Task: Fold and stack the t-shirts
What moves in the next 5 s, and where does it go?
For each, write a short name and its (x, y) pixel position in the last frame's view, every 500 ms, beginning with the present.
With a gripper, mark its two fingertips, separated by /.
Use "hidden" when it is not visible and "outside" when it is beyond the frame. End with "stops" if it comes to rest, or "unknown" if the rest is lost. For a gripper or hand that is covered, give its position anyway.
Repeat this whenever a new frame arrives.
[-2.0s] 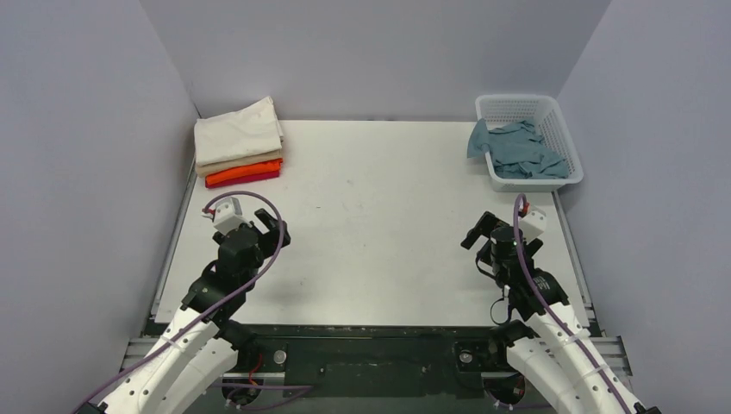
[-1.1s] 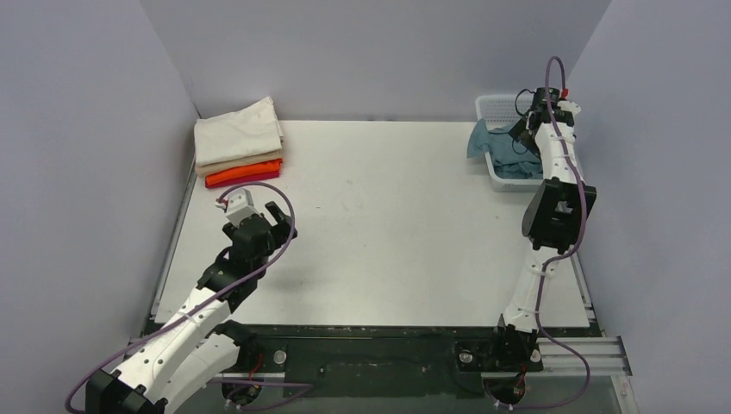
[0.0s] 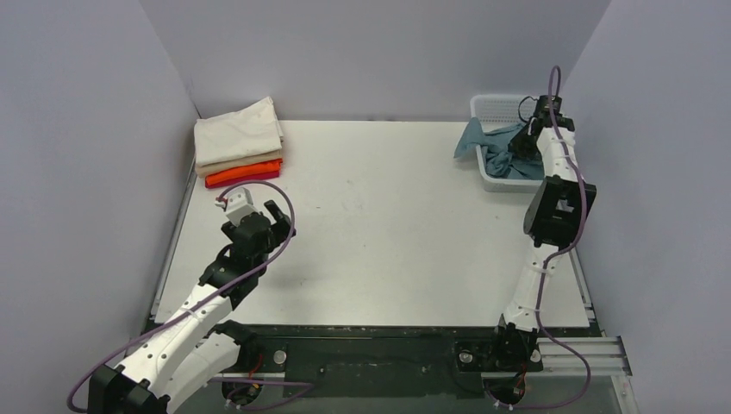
teal t-shirt: (509, 150) (480, 78) (386, 178) (399, 236) (400, 238) (404, 236) (407, 233) (388, 200) (367, 204) (364, 187) (360, 164)
robot's left gripper: (258, 231)/(286, 217) (254, 230)/(281, 215) (244, 242)/(269, 222) (291, 253)/(317, 242) (342, 281)/(364, 280) (370, 264)/(370, 264) (325, 225)/(325, 225) (243, 139)/(243, 139) (161, 132)/(161, 132) (200, 76)/(200, 76) (194, 124)/(194, 124)
robot's right gripper: (511, 148)/(512, 149) (492, 69)/(494, 70) (401, 174)/(403, 174) (409, 213)/(440, 217) (446, 247)/(475, 258) (434, 256)/(457, 265) (456, 237)/(456, 237) (515, 148)/(515, 148) (520, 147)/(520, 147) (485, 99)/(485, 99) (480, 163)/(480, 163)

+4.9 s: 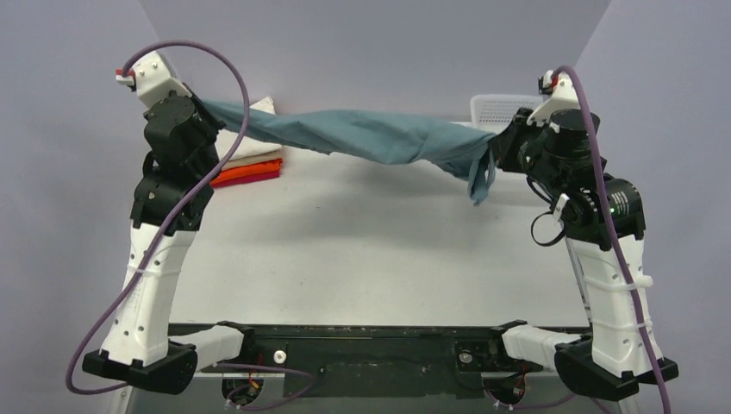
teal t-shirt: (360, 140) (362, 233) (362, 246) (362, 246) (367, 256) (364, 265) (363, 269) (363, 269) (363, 270) (368, 262) (367, 213)
robot's left gripper: (192, 104)/(192, 104) (221, 175)/(247, 163) (264, 218)/(290, 203) (265, 239)/(291, 221) (245, 229)/(267, 208) (247, 208)/(269, 193) (251, 205)/(256, 202) (254, 204)/(254, 204) (254, 209)/(254, 209) (258, 181)/(258, 181) (226, 134)/(226, 134)
robot's right gripper: (489, 129)/(489, 129) (450, 205)/(478, 208) (423, 196)/(453, 198) (381, 227)/(407, 228) (384, 271)/(411, 270) (394, 178)/(422, 185) (384, 177)/(409, 182) (373, 191)/(395, 193) (381, 196)/(381, 196) (409, 168)/(409, 168) (447, 118)/(447, 118)

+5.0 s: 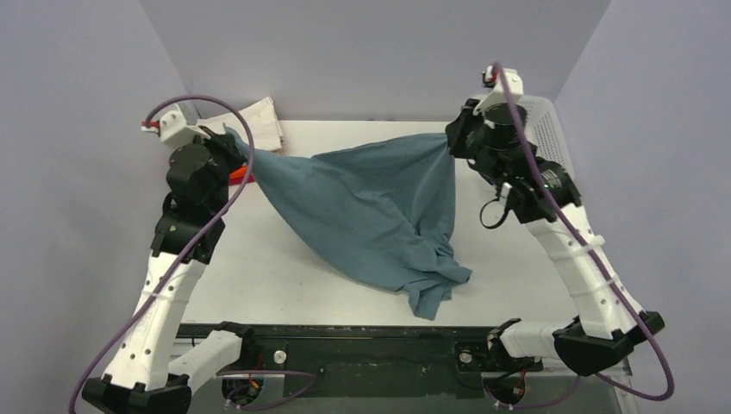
teal t-shirt: (367, 209) (343, 216) (331, 229) (370, 266) (371, 263) (371, 264) (371, 258) (371, 237) (369, 225) stops
robot's left gripper: (227, 135)/(227, 135) (77, 108)/(77, 108) (107, 57)/(107, 57) (290, 125)/(298, 123) (280, 133)/(307, 128) (281, 206)/(308, 196) (294, 209)/(319, 199) (302, 175)/(325, 166) (303, 160)/(327, 152) (267, 217)/(294, 200) (281, 309)/(303, 290)
robot's right gripper: (446, 119)/(446, 119) (551, 78)/(551, 78) (544, 71)/(544, 71) (467, 145)/(477, 149) (448, 141)/(476, 151) (421, 217)/(449, 222) (427, 220)/(453, 227) (430, 193)/(455, 201) (429, 175)/(454, 182) (390, 225)/(419, 219) (415, 261)/(444, 261)

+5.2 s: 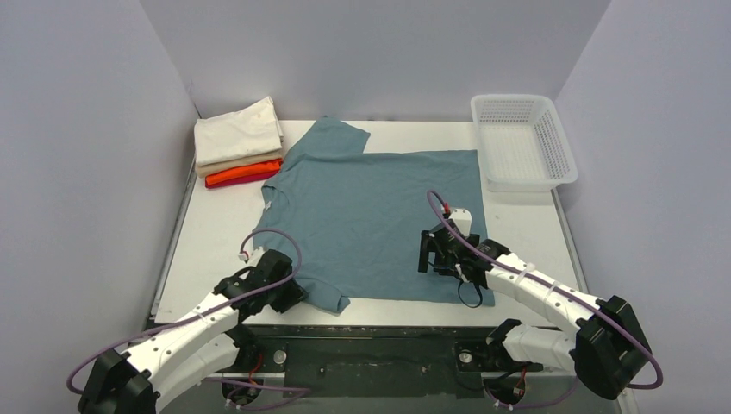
teal t-shirt: (369, 221) (375, 216) (383, 208) (383, 208) (383, 208) (380, 211) (373, 220) (367, 228) stops
robot's left gripper: (298, 301)/(305, 294) (317, 253)/(317, 253) (337, 200)/(364, 193) (302, 231)/(326, 221) (320, 226)/(329, 222) (323, 230)/(323, 230) (285, 320)/(285, 320) (259, 328)/(287, 305) (286, 278)/(313, 262) (300, 207)/(325, 196) (297, 197)/(322, 187)
robot's right gripper: (422, 261)/(451, 264) (431, 257)/(460, 262) (438, 253)/(466, 260) (437, 252)/(465, 259) (439, 253)/(467, 259) (439, 255)/(467, 261) (443, 266)/(472, 272) (446, 262)/(476, 269) (462, 253)/(492, 266) (438, 205)/(466, 216) (425, 182)/(450, 189)

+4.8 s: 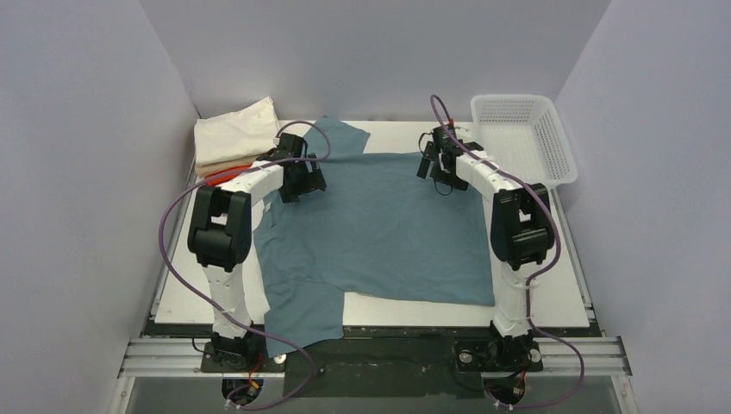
robot's left gripper: (298, 199)/(323, 189) (299, 192)/(324, 181) (303, 184)/(327, 173) (294, 200)/(323, 191) (268, 319)/(299, 310) (273, 344)/(293, 336) (284, 338)/(284, 338) (295, 313)/(295, 313) (297, 309)/(297, 309) (295, 314)/(295, 314) (290, 344)/(290, 344)
robot's right gripper: (426, 175)/(452, 184) (429, 178)/(453, 187) (429, 162)/(452, 172) (421, 166)/(448, 174) (447, 235)/(477, 245) (461, 247)/(491, 260) (471, 264)/(501, 279) (471, 283)/(496, 302) (475, 281)/(490, 295) (483, 282)/(483, 282) (488, 302)/(488, 302)

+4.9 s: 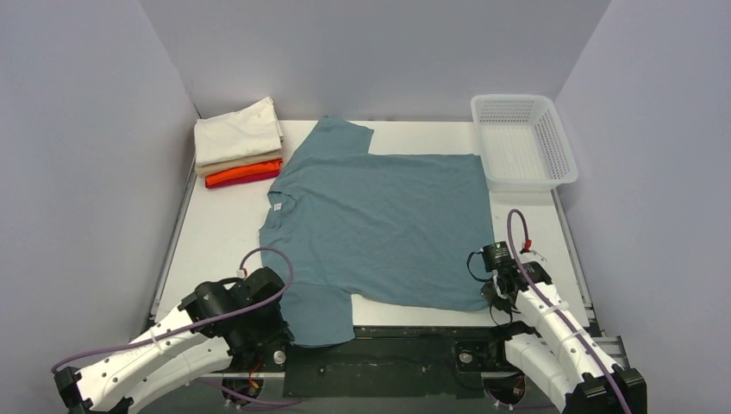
teal t-shirt: (369, 230) (371, 230) (372, 221) (372, 211) (372, 206) (372, 204) (372, 204) (372, 204) (369, 223) (368, 239) (368, 245)
robot's left gripper: (291, 339)/(291, 339) (306, 323)/(306, 323) (304, 249)/(304, 249) (295, 213)/(295, 213) (287, 193)/(287, 193) (288, 187)/(288, 187) (261, 174)/(284, 159) (289, 239)/(312, 225) (281, 263)/(305, 246) (269, 294)/(292, 272) (266, 302)/(289, 279)
robot's right gripper: (488, 298)/(488, 298) (487, 296)/(487, 296) (481, 263)/(481, 263) (482, 243)/(482, 243) (483, 228)/(483, 228) (481, 223)/(483, 224) (467, 205)/(491, 225) (442, 224)/(468, 238) (440, 242)/(466, 256) (441, 273)/(467, 288) (442, 277)/(468, 294)

